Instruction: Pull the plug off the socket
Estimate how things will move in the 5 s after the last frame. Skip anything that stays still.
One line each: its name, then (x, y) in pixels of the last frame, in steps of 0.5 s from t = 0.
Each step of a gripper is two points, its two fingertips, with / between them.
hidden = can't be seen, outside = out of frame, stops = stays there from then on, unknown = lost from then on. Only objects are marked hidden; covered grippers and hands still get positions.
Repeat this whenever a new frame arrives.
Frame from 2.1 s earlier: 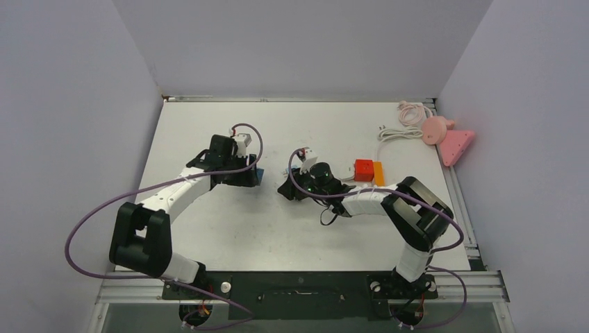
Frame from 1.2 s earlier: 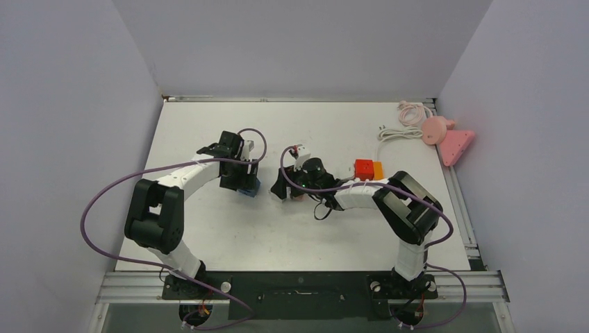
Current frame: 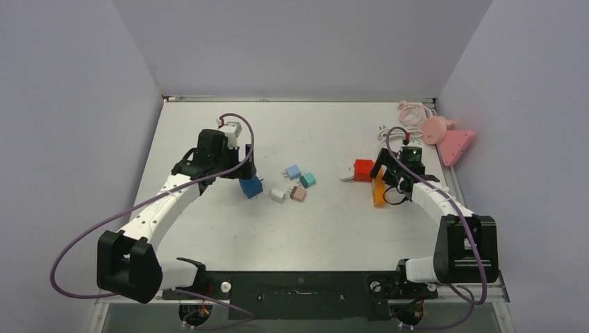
red cube adapter: (364, 170) (359, 169) (354, 167) (330, 164) (316, 168) (308, 171) (308, 173) stops
orange power strip: (379, 184) (373, 184) (366, 183) (342, 180) (327, 184) (319, 188) (318, 189) (318, 192) stops
white cube adapter: (346, 172) (341, 170) (336, 167) (312, 163) (298, 167) (291, 171) (290, 173) stops
bundled white cord: (400, 133) (398, 135) (397, 136) (375, 143) (357, 145) (347, 146) stops
robot's left gripper: (232, 168)/(256, 171) (233, 168)/(257, 170) (234, 168)/(257, 171) (265, 168)/(284, 174) (288, 170)/(300, 170) (287, 177)/(297, 175) (293, 174)/(294, 173) stops
robot's right gripper: (371, 172)/(394, 180) (372, 180)/(386, 185) (367, 179)/(373, 181) (337, 178)/(342, 179) (318, 185)/(322, 186) (315, 186)/(318, 186) (313, 187)/(317, 187) (311, 179)/(327, 179) (305, 164)/(326, 163) (297, 174)/(317, 172) (300, 175)/(315, 173)

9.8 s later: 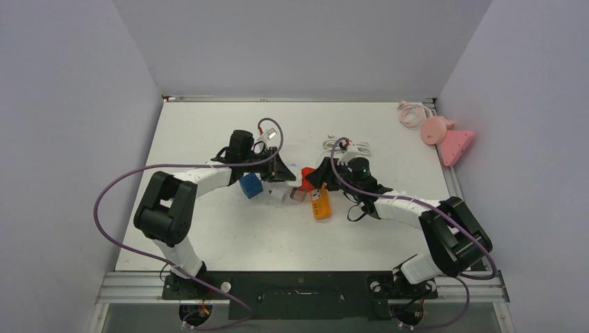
orange power strip: (320, 197) (324, 198) (328, 199) (329, 199) (329, 199) (329, 199) (329, 199) (330, 198) (331, 197) (330, 191) (323, 181)
white cube adapter: (293, 178) (285, 179) (278, 180) stops
robot's left gripper: (294, 179)/(295, 178) (293, 180)/(294, 179) (284, 182)/(285, 181) (279, 182)/(280, 181) (273, 180)/(277, 179) (266, 180)/(282, 178) (271, 169)/(287, 169) (272, 168)/(288, 168) (272, 167)/(288, 166) (270, 168)/(287, 168) (276, 161)/(291, 165)
robot's right gripper: (308, 176)/(318, 176) (307, 177)/(318, 176) (312, 178)/(323, 178) (314, 177)/(325, 177) (313, 178)/(324, 177) (312, 178)/(324, 178) (308, 178)/(327, 176) (315, 191)/(338, 186) (322, 201)/(336, 197) (325, 195)/(332, 194) (313, 182)/(319, 180)

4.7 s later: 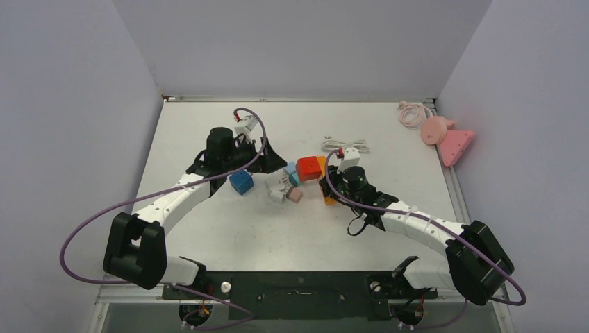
red cube adapter: (308, 168) (302, 171) (298, 173) (297, 175) (297, 176) (297, 176) (296, 178) stops
orange power strip: (326, 180) (321, 182) (316, 184) (316, 185) (317, 185) (316, 185) (314, 186) stops
bundled white cord: (345, 145) (336, 149) (328, 152) stops
robot's left gripper: (271, 161)/(287, 163) (282, 166)/(296, 170) (290, 173)/(302, 172) (296, 176)/(302, 174) (297, 177)/(303, 174) (297, 176)/(303, 174) (295, 179)/(301, 176) stops
robot's right gripper: (321, 182)/(327, 180) (312, 185)/(318, 183) (311, 185)/(317, 183) (310, 186)/(316, 184) (311, 187)/(317, 184) (312, 186)/(318, 183) (310, 189)/(316, 187) stops

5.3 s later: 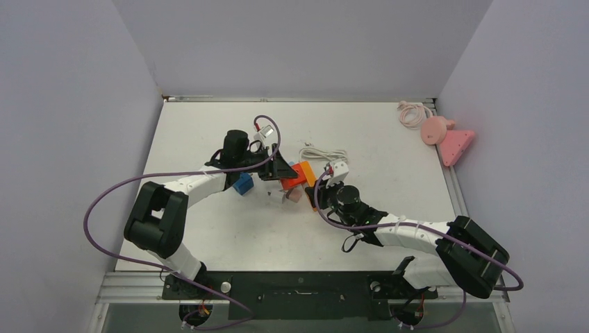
red cube adapter: (293, 178) (292, 178) (292, 178) (293, 175) (292, 176) (283, 171) (269, 157) (263, 164) stops
orange power strip: (311, 185) (311, 184) (310, 183) (311, 183) (314, 182) (317, 177) stops
bundled white cord: (324, 154) (324, 155) (324, 155) (323, 155) (322, 155) (323, 153) (324, 149) (328, 143) stops
robot's left gripper: (291, 177)/(297, 176) (290, 180)/(297, 178) (290, 178)/(297, 176) (290, 174)/(297, 174) (287, 177)/(295, 175) (277, 176)/(287, 175) (264, 152)/(277, 152) (258, 165)/(270, 164) stops
robot's right gripper: (307, 187)/(314, 185) (307, 190)/(314, 188) (307, 189)/(314, 187) (309, 185)/(315, 183) (314, 184)/(321, 182) (317, 179)/(324, 178) (314, 172)/(320, 171) (312, 173)/(318, 173) (313, 174)/(320, 174) stops

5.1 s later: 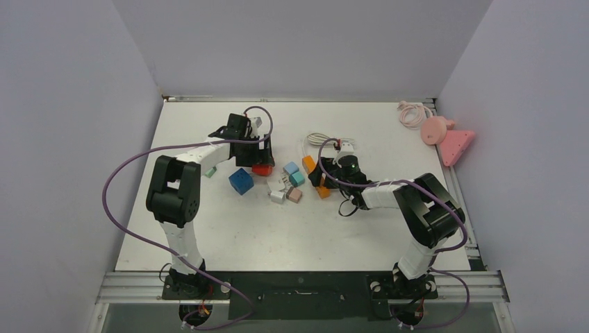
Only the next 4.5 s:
pink triangular socket: (455, 145) (455, 145) (455, 145) (455, 145) (455, 145) (454, 145) (453, 145) (447, 142) (432, 135) (421, 131)
pink round socket: (435, 130) (435, 130) (435, 130) (435, 130) (435, 130) (434, 129) (433, 128) (430, 125) (424, 118) hidden
robot's left gripper: (256, 165)/(274, 164) (256, 163)/(276, 162) (249, 145)/(270, 145) (252, 140)/(272, 141) (246, 138)/(265, 136) stops
robot's right gripper: (310, 175)/(324, 175) (309, 175)/(329, 174) (335, 152)/(358, 152) (417, 139)/(440, 150) (440, 151)/(461, 165) (449, 146)/(470, 157) (445, 144)/(462, 151) (437, 138)/(450, 141) (419, 131)/(429, 132) (412, 131)/(420, 131)

